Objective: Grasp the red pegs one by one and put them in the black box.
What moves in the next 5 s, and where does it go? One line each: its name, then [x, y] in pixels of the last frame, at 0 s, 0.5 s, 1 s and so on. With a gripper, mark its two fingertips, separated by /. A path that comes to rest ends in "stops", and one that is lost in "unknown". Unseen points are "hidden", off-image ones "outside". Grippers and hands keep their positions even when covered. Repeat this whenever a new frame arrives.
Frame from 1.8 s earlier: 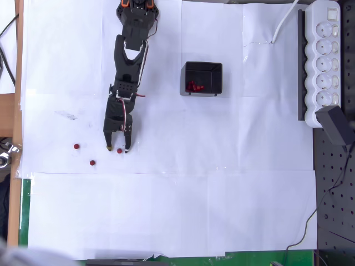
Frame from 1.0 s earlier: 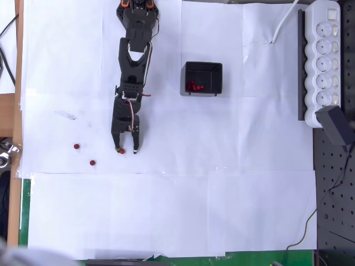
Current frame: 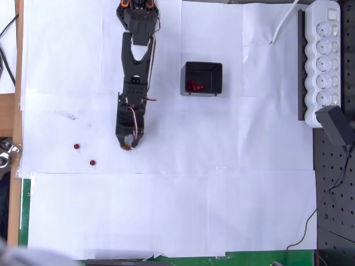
red peg: [128, 148] hidden hidden hidden [194, 77] stops
red peg: [77, 146] [77, 146] [77, 146] [77, 146] [77, 146] [77, 146] [77, 146] [77, 146] [78, 147] [79, 147] [84, 139]
black robot gripper: [123, 148]/[132, 148] [152, 120]/[160, 119] [181, 93]/[188, 91] [169, 92]/[180, 91] [124, 107]/[142, 109] [87, 115]/[106, 119] [77, 126]/[95, 132] [72, 137]/[90, 145] [73, 142]/[88, 149] [76, 146]/[87, 151] [80, 139]/[90, 142]

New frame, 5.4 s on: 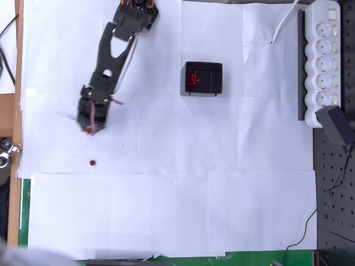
red peg: [89, 131] [178, 93] hidden hidden [192, 81] stops
black robot gripper: [85, 131]/[93, 133] [173, 93]/[181, 92] [192, 84]/[201, 80] [193, 88]/[205, 81] [125, 116]/[142, 115] [94, 136]/[109, 140] [87, 149]/[101, 154] [84, 158]/[98, 162] [85, 161]/[99, 166] [87, 162]/[100, 167] [87, 162]/[94, 164]

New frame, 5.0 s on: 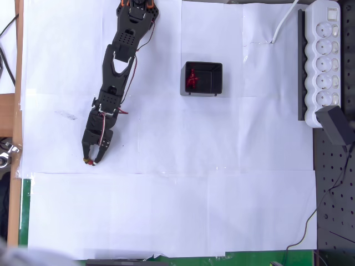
red peg: [90, 162] hidden hidden hidden hidden [192, 83] stops
black robot gripper: [87, 162]/[94, 164] [121, 135]/[128, 135] [156, 107]/[163, 106] [190, 79]/[197, 77] [188, 89]/[200, 87] [154, 81]/[164, 80] [133, 66]/[138, 66] [133, 63]/[138, 62] stops

